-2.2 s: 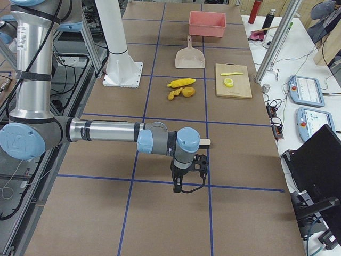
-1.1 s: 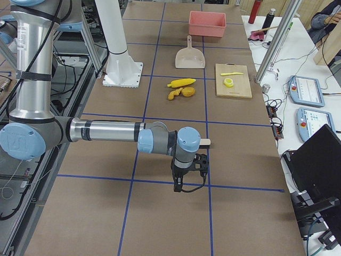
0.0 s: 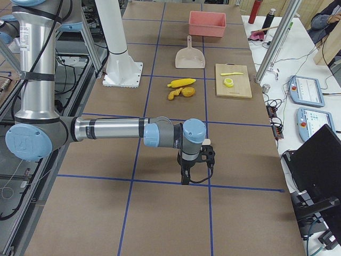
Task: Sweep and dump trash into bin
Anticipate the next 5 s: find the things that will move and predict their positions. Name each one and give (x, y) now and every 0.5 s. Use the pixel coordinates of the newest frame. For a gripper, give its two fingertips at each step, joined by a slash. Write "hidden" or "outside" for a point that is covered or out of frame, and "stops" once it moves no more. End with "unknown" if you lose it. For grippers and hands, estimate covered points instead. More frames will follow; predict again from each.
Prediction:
robot's left gripper: outside/(192, 4) outside/(193, 2) outside/(195, 3) (198, 6)/(197, 10) (202, 14)/(198, 18) (203, 17)/(196, 22) (204, 16)/(195, 19) (200, 26)/(189, 27) (194, 38)/(184, 38) (193, 45)/(183, 44) (193, 45)/(183, 45)
robot's right gripper: (183, 164)/(183, 182) (183, 163)/(184, 181) (184, 161)/(185, 179) (183, 161)/(184, 179) (183, 161)/(184, 179) (186, 159)/(187, 177) (187, 157)/(188, 175) (185, 155)/(188, 172) (186, 152)/(189, 169) (185, 152)/(188, 169) (183, 148)/(184, 165)

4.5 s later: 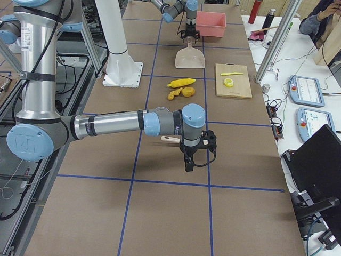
beige dustpan: (190, 57) (190, 57) (190, 57) (189, 57) (192, 53) (191, 55) (186, 61) (181, 66) (183, 67) (185, 66) (186, 67)
robot's left gripper: (193, 45)/(183, 44) (193, 45)/(182, 45) (192, 45)/(182, 45) (188, 46)/(185, 46) (191, 41)/(188, 41) (192, 44)/(188, 43) (185, 52)/(181, 51) (183, 55)/(179, 54) (183, 54)/(180, 54) stops
robot's right gripper: (185, 152)/(188, 169) (183, 147)/(184, 164) (175, 136)/(174, 151) (168, 132)/(167, 146) (173, 134)/(173, 148) (176, 135)/(177, 149) (176, 136)/(176, 149) (176, 135)/(175, 148) (173, 136)/(172, 149) (171, 140)/(171, 147) (172, 139)/(172, 143)

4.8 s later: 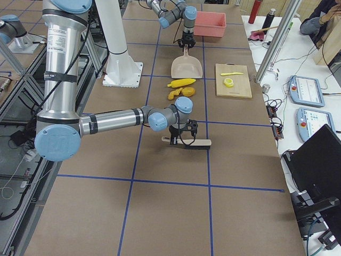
hand brush with black bristles: (190, 143) (189, 137) (188, 130) (185, 122) (180, 113) (176, 105) (173, 101) (170, 96) (170, 97) stops
robot's right gripper: (172, 141)/(172, 145) (171, 135)/(171, 139) (170, 129)/(170, 134) (167, 123)/(167, 127) (163, 111)/(163, 115) (159, 103)/(159, 107) (153, 98)/(153, 102) (153, 94)/(153, 97) (154, 93)/(154, 96) (155, 94)/(155, 97) (155, 98)/(155, 101)

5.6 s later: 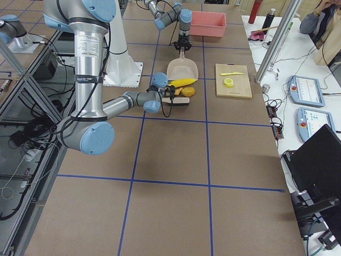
hand brush with black bristles: (172, 101) (174, 95) (174, 89) (174, 82) (174, 75) (173, 72) (172, 69) (177, 71) (182, 74) (175, 78) (168, 81)
yellow corn cob: (182, 83) (182, 83) (181, 78) (181, 74) (180, 69) (180, 68) (180, 68) (179, 68) (179, 69) stops
tan ginger root: (175, 93) (175, 91) hidden hidden hidden hidden (175, 74) (174, 76) (173, 78) (175, 78) (178, 78)
orange-brown potato: (188, 92) (189, 91) (190, 87) (192, 81) (193, 76) stops
robot's right gripper: (155, 99)/(155, 103) (158, 94)/(158, 97) (161, 89)/(161, 92) (161, 81)/(161, 84) (160, 73)/(159, 76) (157, 67)/(156, 70) (157, 65)/(156, 68) (158, 67)/(158, 70) (167, 74)/(166, 77) (161, 81)/(161, 84) (152, 81)/(152, 84)

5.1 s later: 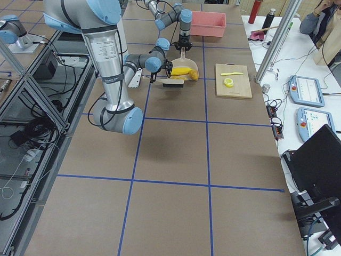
beige dustpan: (183, 68) (183, 68) (183, 68) (183, 68) (184, 68) (185, 68) (186, 69) (188, 69) (190, 68) (193, 67) (199, 61)
hand brush with black bristles: (167, 82) (167, 80) (169, 77) (171, 73) (173, 71) (177, 72) (182, 74) (187, 79) (186, 99) (187, 116) (190, 125)
yellow corn cob: (180, 71) (180, 71) (180, 70) (180, 67) (181, 67) (182, 67) (183, 67) (184, 68) (185, 68) (187, 66) (193, 60)
tan ginger root: (178, 78) (178, 77) (178, 76) hidden hidden hidden hidden (187, 72) (188, 72) (190, 71) (195, 65)
orange-brown potato: (193, 75) (193, 75) (194, 75) (194, 74) (195, 74) (196, 74) (197, 73) (197, 73) (199, 71) (202, 69) (209, 61)
robot's left gripper: (183, 56)/(179, 55) (183, 56)/(179, 55) (183, 56)/(179, 55) (183, 56)/(179, 56) (184, 56)/(180, 56) (185, 56)/(181, 56) (186, 58)/(182, 58) (186, 58)/(182, 58) (187, 59)/(183, 59) (188, 59)/(184, 60) (192, 57)/(188, 58)
robot's right gripper: (151, 80)/(151, 83) (152, 78)/(151, 81) (154, 75)/(154, 78) (156, 70)/(156, 72) (158, 67)/(157, 69) (160, 67)/(160, 70) (163, 69)/(162, 72) (173, 76)/(172, 79) (173, 94)/(173, 97) (166, 119)/(167, 122) (169, 132)/(169, 136)

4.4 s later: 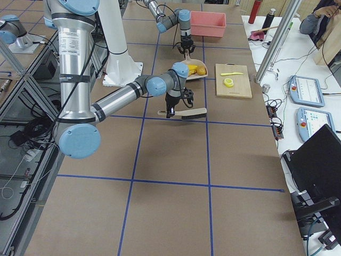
beige dustpan: (191, 68) (198, 62) (204, 55) (209, 40) (214, 25) (214, 15) (209, 8) (206, 4) hidden hidden hidden
hand brush with black bristles: (186, 114) (190, 123) (193, 132) (191, 133) (190, 133) (190, 133) (188, 133) stops
yellow corn cob: (186, 68) (192, 62) (198, 55) (202, 39) (207, 24) (206, 13) (202, 6) (199, 2) hidden hidden hidden
tan ginger root: (189, 73) (194, 67) (199, 60) (205, 44) (211, 29) (211, 17) (206, 10) (202, 7) hidden hidden hidden
orange-brown potato: (201, 70) (207, 63) (214, 55) (219, 39) (224, 24) (223, 13) (217, 5) (214, 1) hidden hidden hidden
robot's left gripper: (188, 59)/(184, 60) (191, 57)/(187, 58) (197, 50)/(193, 51) (203, 37)/(199, 38) (203, 25)/(199, 26) (202, 13)/(199, 14) (196, 7)/(193, 8) outside/(189, 0) outside outside outside
robot's right gripper: (168, 114)/(168, 118) (167, 131)/(168, 135) (174, 131)/(174, 135) (173, 131)/(173, 135) (172, 129)/(171, 133) (172, 130)/(172, 134) (172, 129)/(172, 134) (175, 125)/(174, 138) (185, 135)/(186, 150) (181, 159)/(182, 176) (178, 163)/(178, 181)

